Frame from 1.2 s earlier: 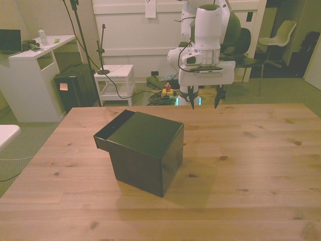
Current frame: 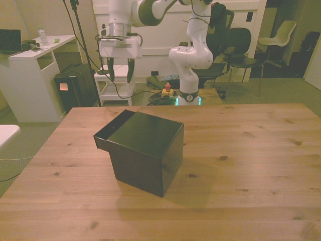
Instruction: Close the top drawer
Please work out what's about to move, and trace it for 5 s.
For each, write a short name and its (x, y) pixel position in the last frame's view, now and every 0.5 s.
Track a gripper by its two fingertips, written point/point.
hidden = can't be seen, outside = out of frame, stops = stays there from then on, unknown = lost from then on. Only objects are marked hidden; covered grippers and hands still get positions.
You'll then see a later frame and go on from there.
gripper: (115, 81)/(130, 82) (86, 83)/(98, 86) (74, 91)/(89, 95) (82, 99)/(99, 103) (87, 102)/(104, 107) (93, 107)/(103, 110) (99, 113)/(102, 114) (104, 116)/(104, 116) (102, 120)/(102, 120) (113, 126)/(113, 126) (119, 128)/(119, 128)

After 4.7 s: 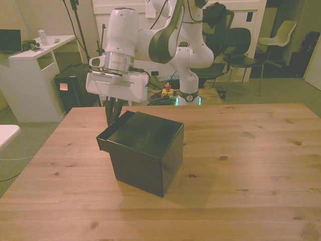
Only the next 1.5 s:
gripper: (113, 126)/(113, 126) (123, 129)/(123, 129) (124, 129)/(124, 129) (141, 119)/(141, 119)

